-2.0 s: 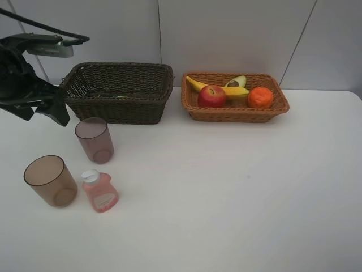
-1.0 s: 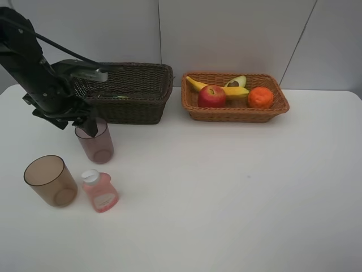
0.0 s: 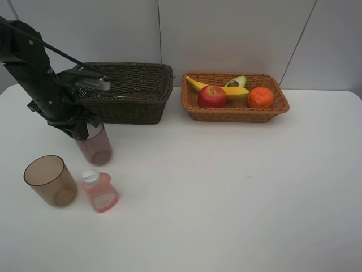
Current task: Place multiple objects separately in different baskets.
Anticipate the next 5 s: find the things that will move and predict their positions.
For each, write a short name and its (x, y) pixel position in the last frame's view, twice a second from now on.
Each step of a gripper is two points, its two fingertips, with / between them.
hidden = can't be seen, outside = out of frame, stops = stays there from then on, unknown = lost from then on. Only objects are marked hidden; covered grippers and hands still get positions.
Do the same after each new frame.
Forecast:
translucent purple cup: (92, 142) (92, 140) (91, 129) (89, 101) (86, 67) (82, 53) (87, 66) (84, 73) (86, 77) (90, 84) (90, 84)
black robot gripper: (80, 139)/(85, 139) (79, 137)/(84, 137) (78, 125)/(83, 125) (74, 94)/(80, 95) (68, 59)/(76, 59) (66, 49)/(72, 49) (74, 62)/(78, 62) (73, 68)/(77, 68) (71, 66)/(79, 68) (70, 63)/(84, 71) (62, 63)/(87, 74)

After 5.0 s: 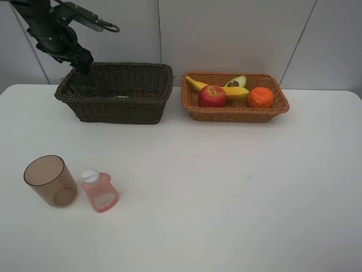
black robot gripper: (62, 63)/(87, 74) (56, 61)/(82, 75) (37, 53)/(67, 66) (15, 68)/(48, 83) (1, 102)/(36, 117) (3, 138)/(37, 153) (11, 161)/(41, 174) (19, 169)/(48, 183) (28, 173)/(48, 183) (37, 176)/(43, 179) (38, 178)/(42, 180)

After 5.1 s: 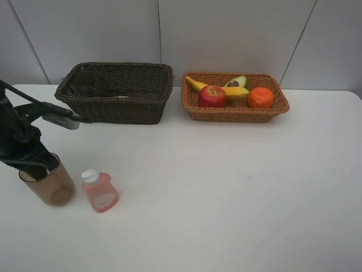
translucent brown cup: (48, 179) (37, 155) (39, 110) (54, 71) (78, 50) (96, 54) (105, 61) (107, 63) (108, 65) (109, 73) (112, 80)
black robot gripper: (37, 178)/(41, 180) (27, 153)/(31, 155) (28, 108)/(33, 111) (44, 70)/(48, 72) (72, 53)/(76, 54) (95, 61)/(98, 62) (104, 70)/(107, 71) (106, 72)/(109, 74) (107, 74)/(110, 76) (102, 76)/(112, 77) (97, 78)/(113, 80)

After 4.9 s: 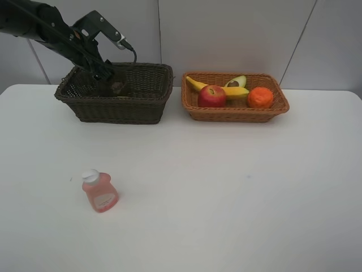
black robot gripper: (97, 78)/(113, 80) (97, 78)/(113, 80) (89, 68)/(106, 71) (73, 66)/(92, 70) (54, 83)/(81, 89) (55, 106)/(88, 114) (75, 125)/(109, 134) (81, 149)/(112, 158) (84, 174)/(111, 183) (86, 196)/(110, 201) (88, 200)/(111, 204)

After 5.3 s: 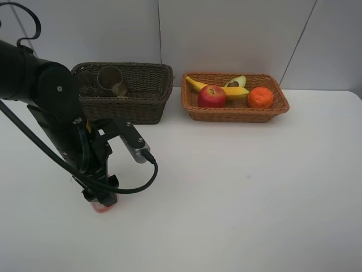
pink bottle with white cap: (100, 191) (101, 192) (101, 192) (106, 175) (111, 158) (116, 127) (124, 79) (134, 47) (141, 56) (144, 65) (145, 67)
black robot gripper: (89, 201)/(112, 205) (91, 197)/(111, 203) (93, 193)/(109, 201) (98, 173)/(115, 181) (102, 153)/(121, 162) (107, 121)/(126, 130) (118, 76)/(133, 85) (132, 47)/(139, 57) (139, 53)/(143, 64) (142, 63)/(145, 74) (142, 65)/(146, 76)

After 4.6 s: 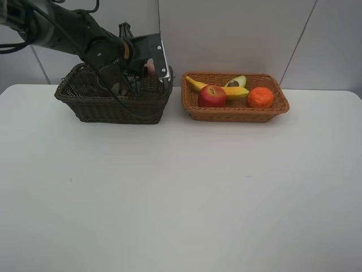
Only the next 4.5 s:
pink bottle with white cap: (144, 67) (145, 68) (143, 70) (148, 77) (153, 83) stops
black robot gripper: (142, 65)/(145, 76) (142, 65)/(146, 77) (139, 62)/(144, 80) (137, 59)/(143, 84) (135, 57)/(142, 88) (129, 58)/(136, 89) (109, 63)/(127, 74) (76, 52)/(100, 64) (16, 79)/(45, 91) outside

